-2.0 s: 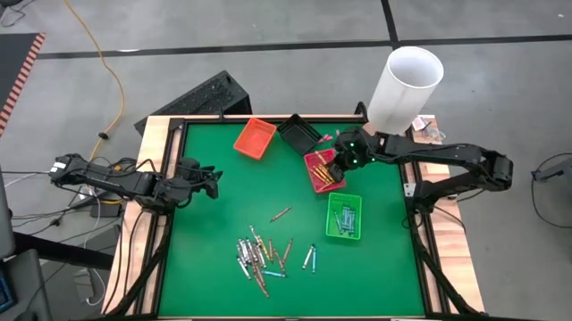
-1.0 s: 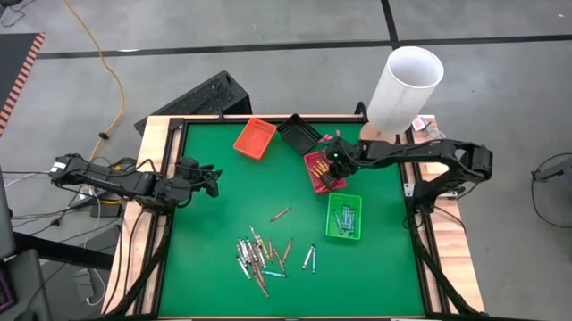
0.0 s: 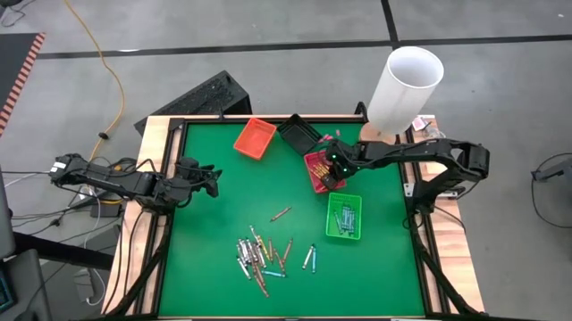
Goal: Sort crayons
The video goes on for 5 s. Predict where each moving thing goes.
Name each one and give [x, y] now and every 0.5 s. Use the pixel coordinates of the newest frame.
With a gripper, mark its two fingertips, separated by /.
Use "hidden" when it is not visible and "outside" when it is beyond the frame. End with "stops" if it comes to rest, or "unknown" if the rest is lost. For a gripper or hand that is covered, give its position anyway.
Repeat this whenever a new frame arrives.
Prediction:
robot's left gripper: [215, 166]/[222, 170] [215, 166]/[222, 170] [217, 169]/[224, 173] [217, 168]/[224, 173] [219, 170]/[225, 174] [219, 170]/[225, 174] [220, 174]/[226, 177] [220, 174]/[226, 178] [221, 174]/[227, 179] [224, 179]/[230, 183] [225, 179]/[231, 184]
robot's right gripper: [328, 176]/[329, 174] [327, 175]/[328, 173] [317, 170]/[319, 169] [301, 185]/[301, 182] [288, 193]/[289, 191] [289, 208]/[289, 205] [293, 226]/[293, 223] [294, 225]/[294, 222] [294, 226]/[294, 223] [299, 236]/[299, 233] [290, 231]/[290, 228]

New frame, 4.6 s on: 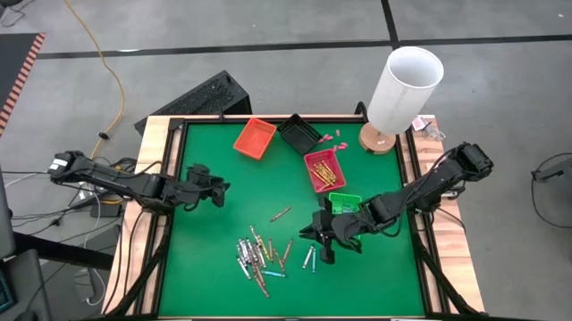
robot's right gripper: [300, 237]/[300, 234] [285, 225]/[285, 222] [286, 203]/[286, 200] [285, 214]/[283, 207] [285, 215]/[282, 207] [286, 219]/[283, 212] [286, 215]/[286, 215] [285, 215]/[285, 215] [281, 209]/[281, 209] [271, 182]/[271, 182] [263, 142]/[263, 141]

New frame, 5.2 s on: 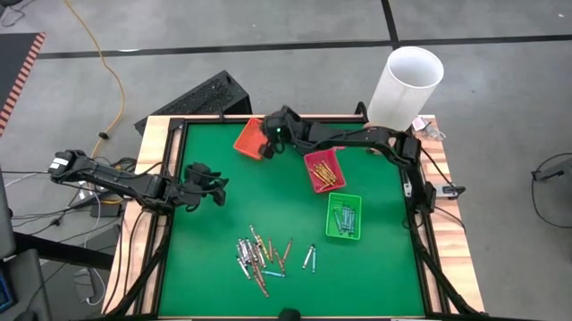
robot's right gripper: [262, 127]/[262, 127] [286, 117]/[286, 117] [293, 126]/[294, 126] [298, 134]/[298, 134] [297, 138]/[297, 138] [297, 139]/[299, 137] [283, 150]/[284, 148] [291, 213]/[289, 211] [291, 237]/[288, 235] [293, 245]/[289, 242] [290, 246]/[284, 241]

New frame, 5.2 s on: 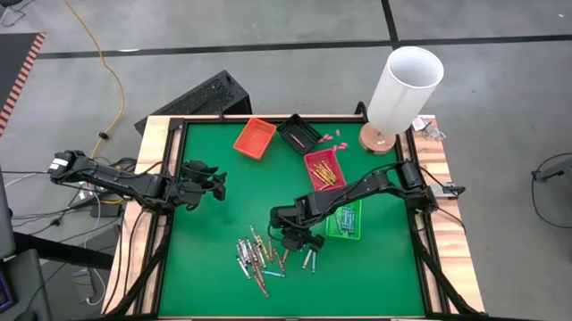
brown crayon: [287, 250] [287, 250] [286, 250] [284, 249] [282, 243] [280, 229] [278, 212] [276, 181] [280, 157] [286, 141] [293, 128]
robot's right gripper: [293, 247]/[287, 243] [291, 248]/[286, 244] [291, 248]/[286, 245] [290, 245]/[290, 245] [290, 240]/[289, 240] [285, 225]/[285, 225] [282, 213]/[282, 213] [280, 184]/[280, 184] [286, 159]/[286, 159] [291, 140]/[291, 140] [297, 124]/[297, 123]

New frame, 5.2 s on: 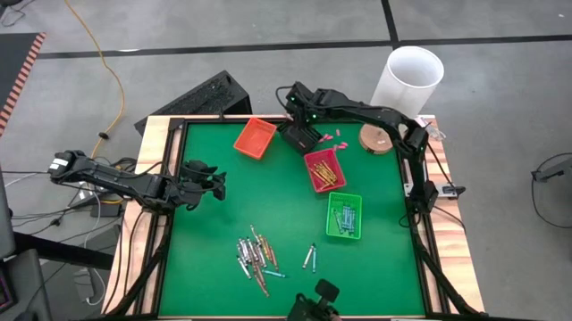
brown crayon: [296, 122] [297, 120] [298, 124] [299, 127] hidden hidden hidden hidden hidden hidden [299, 138]
robot's right gripper: [296, 122]/[296, 122] [298, 122]/[298, 121] [304, 127]/[304, 127] [304, 130]/[304, 130] [302, 135]/[302, 135] [301, 135]/[301, 135] [301, 135]/[301, 134] [301, 138]/[301, 138] [301, 141]/[302, 139] [300, 141]/[302, 139] [294, 129]/[295, 127]

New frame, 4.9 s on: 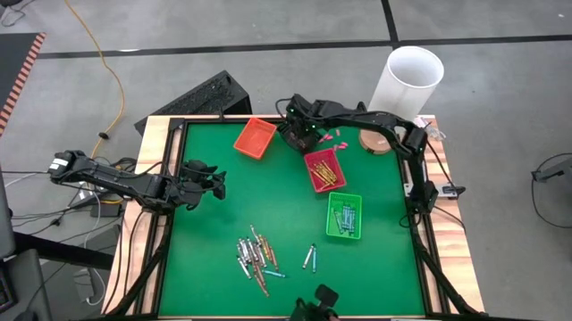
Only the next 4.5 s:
robot's right gripper: [296, 131]/[297, 129] [281, 117]/[282, 115] [273, 120]/[274, 118] [296, 127]/[296, 124] [289, 142]/[290, 139] [282, 167]/[282, 164] [284, 210]/[283, 207] [294, 247]/[293, 244] [296, 250]/[297, 247] [295, 235]/[297, 233]

